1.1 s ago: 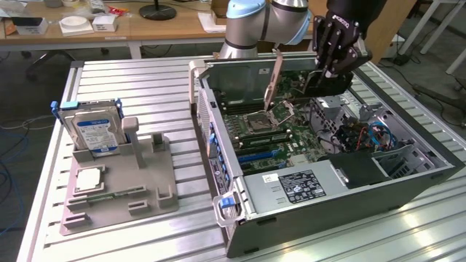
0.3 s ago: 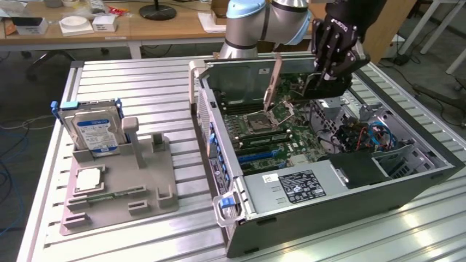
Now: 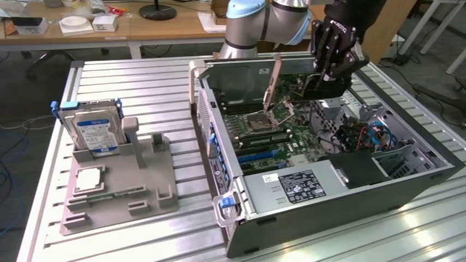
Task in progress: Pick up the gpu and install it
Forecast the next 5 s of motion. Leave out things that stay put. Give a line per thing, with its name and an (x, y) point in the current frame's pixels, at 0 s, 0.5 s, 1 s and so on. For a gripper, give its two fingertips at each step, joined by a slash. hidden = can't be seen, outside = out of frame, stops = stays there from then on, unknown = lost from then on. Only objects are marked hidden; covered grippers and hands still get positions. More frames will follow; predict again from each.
graphics card with metal bracket: (306, 84) (305, 85) (304, 86) (302, 87) (300, 88) (298, 90) (296, 91) (295, 92) (294, 94) stops
gripper: (316, 84)/(319, 89) (314, 84)/(318, 90) (313, 84)/(317, 90) (311, 85)/(315, 90) (310, 86)/(313, 91) (308, 88)/(311, 94) (305, 90)/(309, 95) (304, 92)/(307, 97) (303, 93)/(306, 99) stops

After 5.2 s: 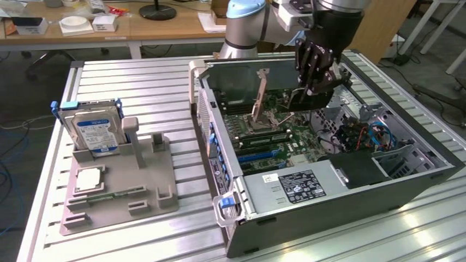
graphics card with metal bracket: (291, 97) (290, 98) (289, 100) (288, 101) (286, 103) (284, 104) (283, 106) (282, 107) (282, 108) stops
gripper: (301, 97)/(304, 103) (300, 99)/(303, 104) (299, 100)/(302, 105) (297, 101)/(300, 107) (295, 102)/(298, 108) (293, 103)/(296, 109) (292, 104)/(295, 110) (291, 106)/(294, 111) (290, 107)/(293, 113) stops

